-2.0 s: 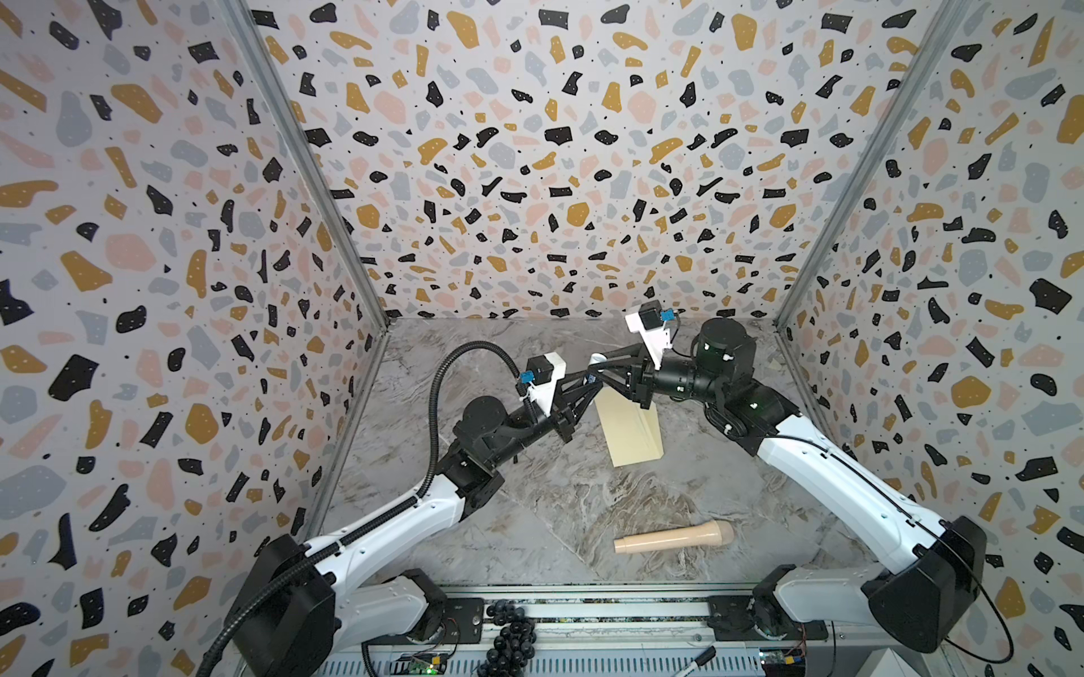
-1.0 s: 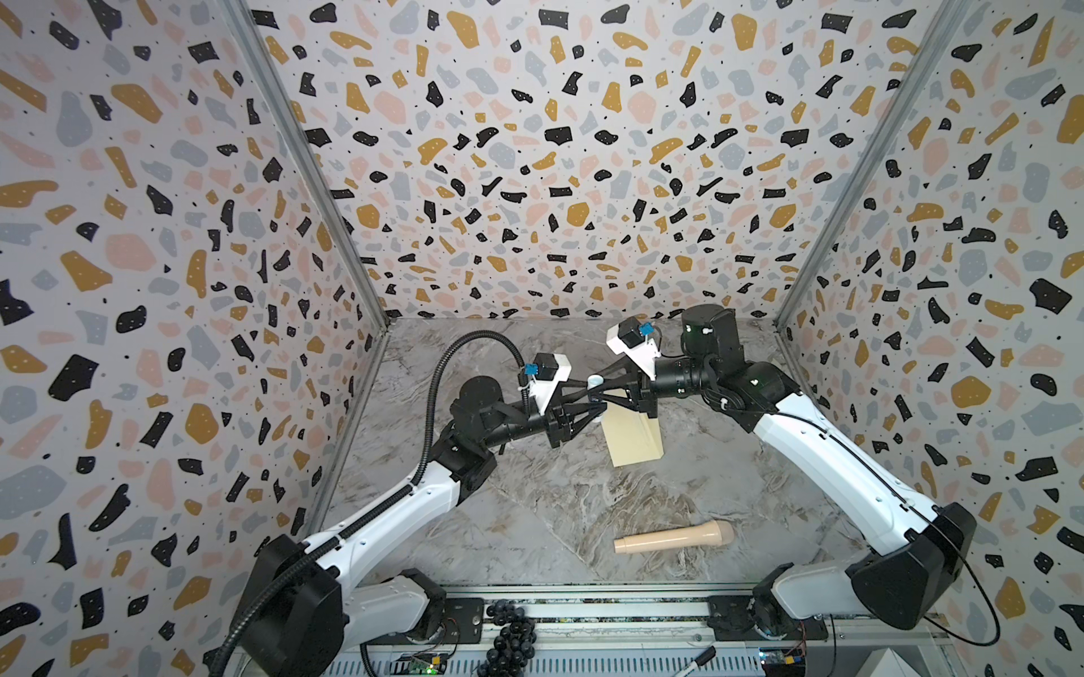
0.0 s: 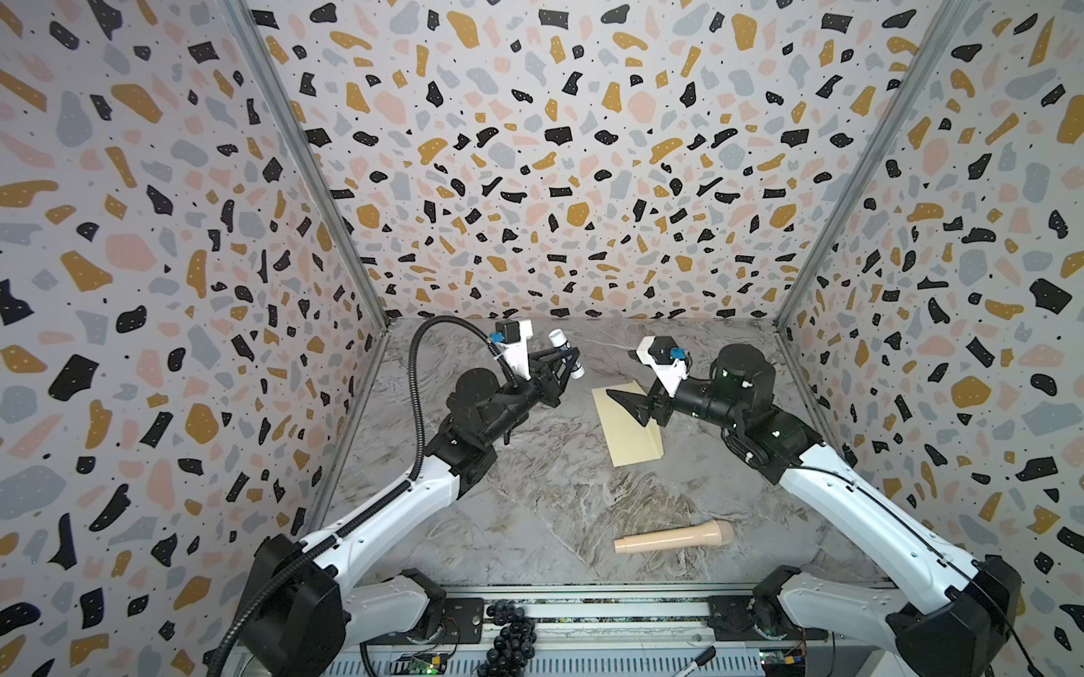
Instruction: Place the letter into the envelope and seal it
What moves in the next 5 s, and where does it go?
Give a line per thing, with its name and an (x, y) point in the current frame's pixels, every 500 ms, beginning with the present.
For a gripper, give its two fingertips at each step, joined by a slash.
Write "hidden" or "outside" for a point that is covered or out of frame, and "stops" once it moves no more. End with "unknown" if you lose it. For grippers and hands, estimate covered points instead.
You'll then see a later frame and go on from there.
robot's right gripper: (607, 390)/(627, 355) (597, 419)/(621, 381) (594, 403)/(619, 373) (580, 393)/(601, 370) (573, 377)/(590, 359) (571, 366)/(581, 356) (572, 363)/(579, 354) (585, 369)/(587, 361) (581, 377)/(588, 357) (567, 392)/(601, 356) (568, 385)/(599, 357)

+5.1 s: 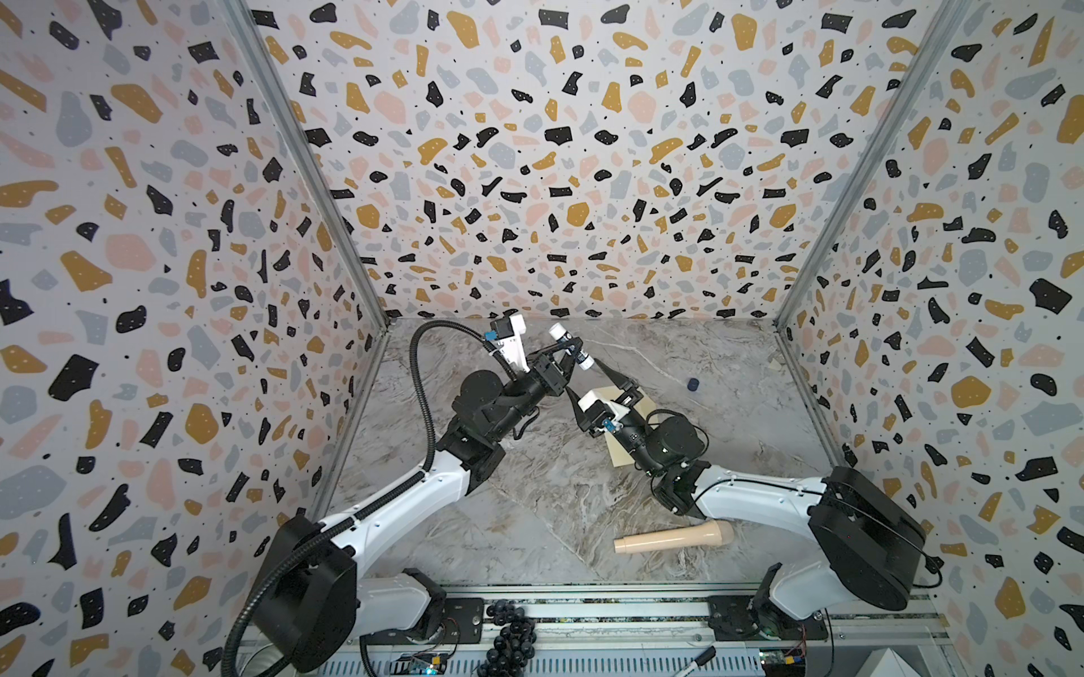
robot's right gripper: (569, 385)/(596, 359) (575, 376)/(600, 356) (578, 369)/(599, 353) (579, 363)/(591, 353) (585, 361)/(593, 353) (606, 351)/(607, 351) (595, 362)/(616, 339) (582, 374)/(611, 350) (586, 368)/(606, 352) (586, 360)/(596, 351) (592, 359)/(599, 349)

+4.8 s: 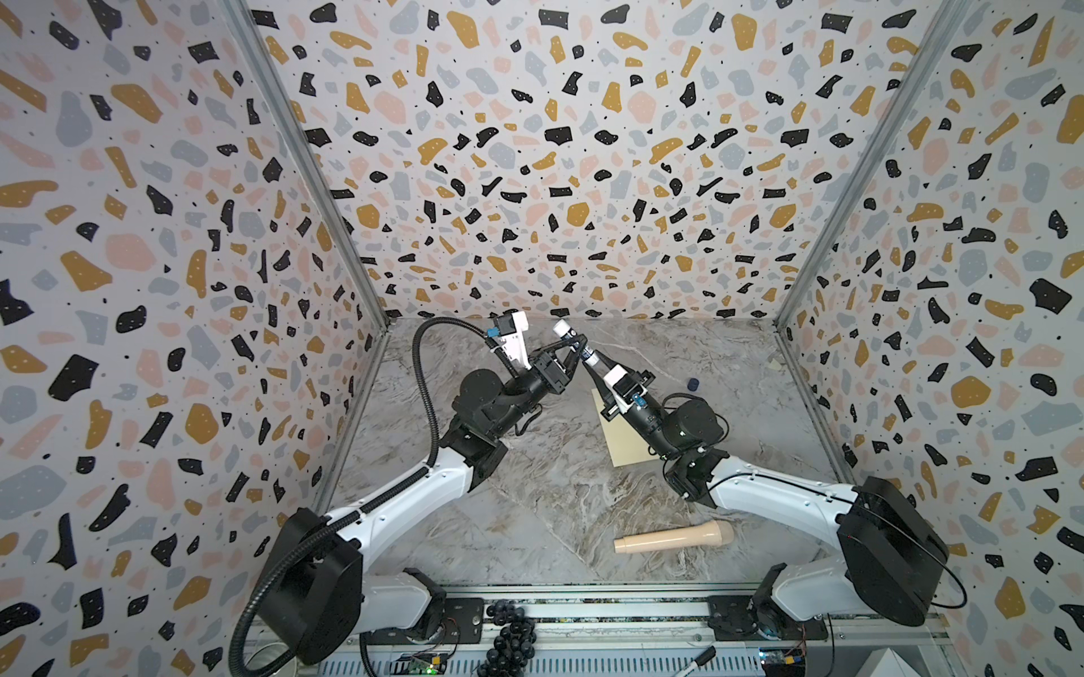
robot's left gripper: (581, 339)/(585, 339) (590, 343)/(595, 345) (589, 345)/(594, 346) (586, 343)/(591, 344) (586, 343)/(591, 344) (585, 342)/(590, 343) (586, 344)/(591, 345) (597, 351)/(602, 354) (598, 353)/(603, 357) (592, 345)/(598, 347) (593, 345)/(598, 347)
robot's right gripper: (585, 361)/(594, 352) (603, 361)/(603, 352) (602, 368)/(605, 353) (591, 376)/(616, 352) (592, 369)/(605, 357) (588, 365)/(602, 352) (590, 363)/(599, 355) (604, 369)/(606, 360) (603, 374)/(604, 363) (597, 377)/(618, 353) (598, 371)/(613, 356)

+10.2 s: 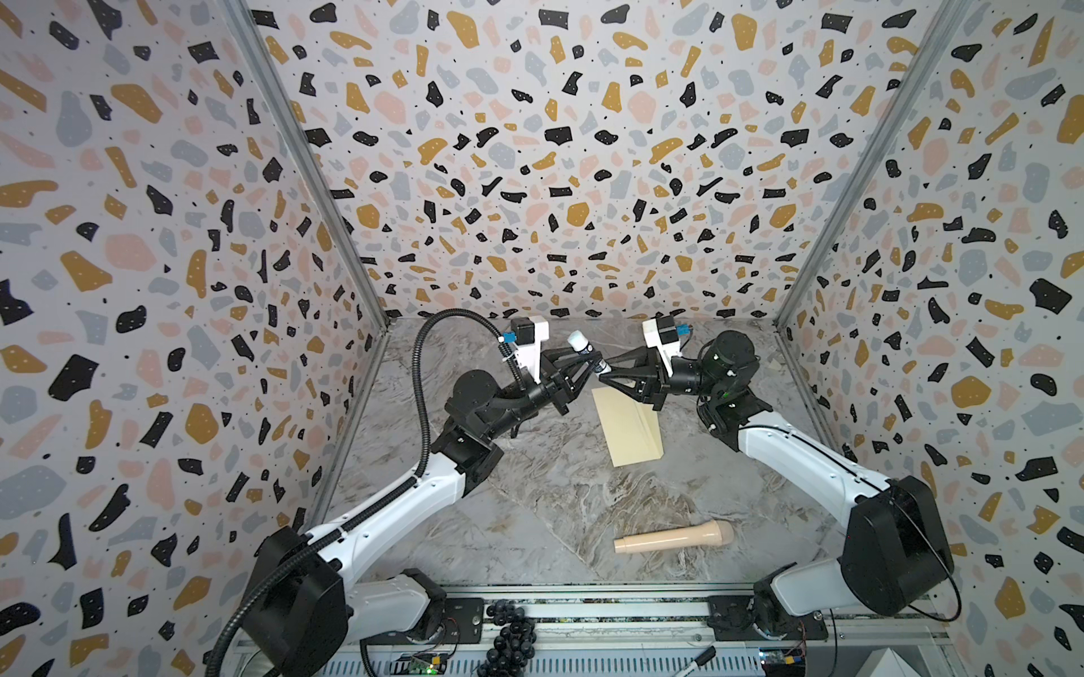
cream envelope: (628, 423) (628, 423) (628, 423) (628, 423) (628, 423) (628, 423) (628, 423) (628, 423) (626, 425) (622, 428) (619, 395)
robot's right gripper: (599, 378)/(598, 368) (592, 385)/(611, 358) (592, 373)/(606, 357) (595, 367)/(603, 358) (607, 372)/(607, 363) (609, 380)/(606, 361) (637, 320)/(665, 304) (632, 344)/(661, 339) (633, 386)/(648, 385) (634, 395)/(635, 395) (639, 365)/(639, 365)

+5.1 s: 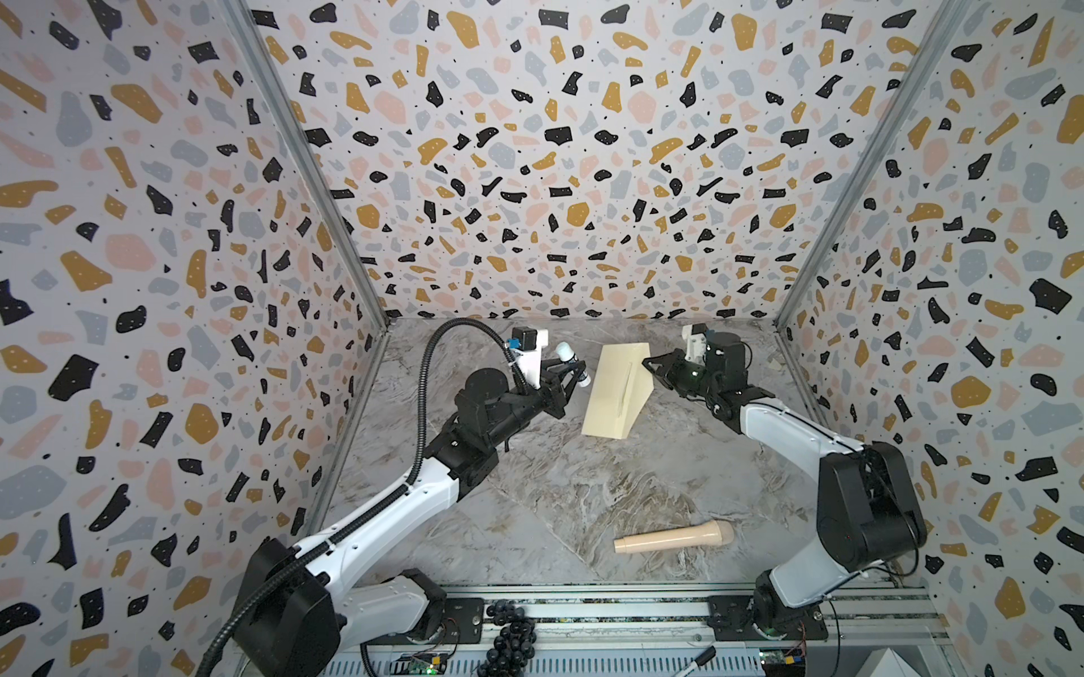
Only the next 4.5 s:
blue and white glue stick: (574, 364) (573, 365) (571, 367) (575, 366) (584, 362) (588, 365) (593, 367) (591, 367) (600, 353) (620, 339)
cream envelope: (618, 389) (610, 407) (605, 444) stops
robot's left gripper: (576, 361)/(583, 364) (576, 361)/(583, 364) (572, 363)/(580, 366) (573, 360)/(580, 362) (586, 359)/(591, 358) (595, 365)/(599, 362) (598, 367)/(601, 365) (597, 367)/(601, 365) (590, 366)/(600, 363) (553, 362)/(580, 363)
robot's right gripper: (642, 362)/(642, 362) (644, 394)/(644, 394) (646, 437)/(646, 442) (657, 420)/(665, 450) (622, 394)/(663, 378) (597, 400)/(626, 374) (592, 384)/(608, 370) (592, 376)/(602, 368) (594, 367)/(604, 359) (621, 341)/(631, 335)

